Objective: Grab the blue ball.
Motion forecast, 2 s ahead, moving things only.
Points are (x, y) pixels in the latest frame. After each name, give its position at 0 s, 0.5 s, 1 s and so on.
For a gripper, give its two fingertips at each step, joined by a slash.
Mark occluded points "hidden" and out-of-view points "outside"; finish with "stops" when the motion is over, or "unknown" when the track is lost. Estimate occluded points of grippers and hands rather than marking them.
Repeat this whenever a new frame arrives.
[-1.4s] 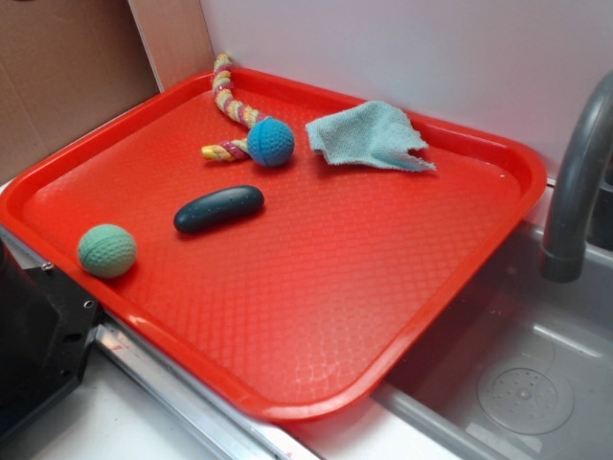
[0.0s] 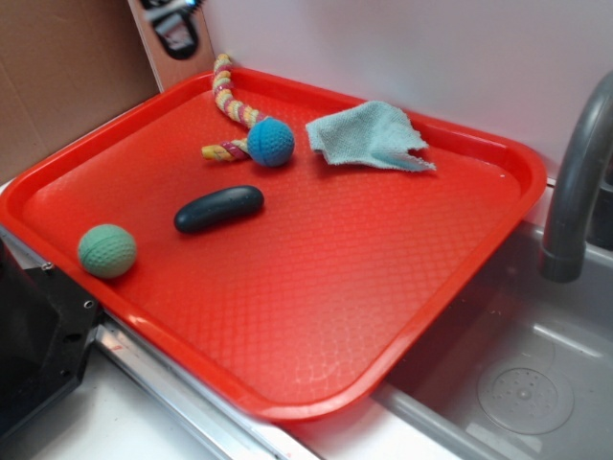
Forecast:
robot's right gripper: (188, 17)/(196, 46) (242, 53)/(229, 84) (260, 102)/(253, 138) (282, 135)/(279, 173) (283, 145)/(279, 169)

